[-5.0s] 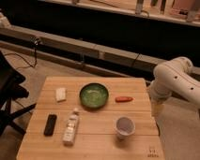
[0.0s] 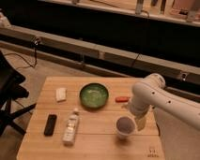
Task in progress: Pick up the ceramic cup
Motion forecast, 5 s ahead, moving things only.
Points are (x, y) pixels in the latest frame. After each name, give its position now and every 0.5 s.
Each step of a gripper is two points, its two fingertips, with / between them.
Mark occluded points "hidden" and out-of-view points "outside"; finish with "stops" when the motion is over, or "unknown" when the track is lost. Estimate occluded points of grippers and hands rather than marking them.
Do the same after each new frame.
robot gripper: (140, 130)/(123, 106) (138, 130)/(121, 107) (136, 130)/(120, 107) (135, 129)/(118, 107) (133, 129)/(116, 108) (131, 129)/(115, 108) (129, 129)/(113, 109) (128, 129)/(111, 109) (126, 129)/(110, 109) (124, 129)/(108, 110) (122, 129)/(107, 110)

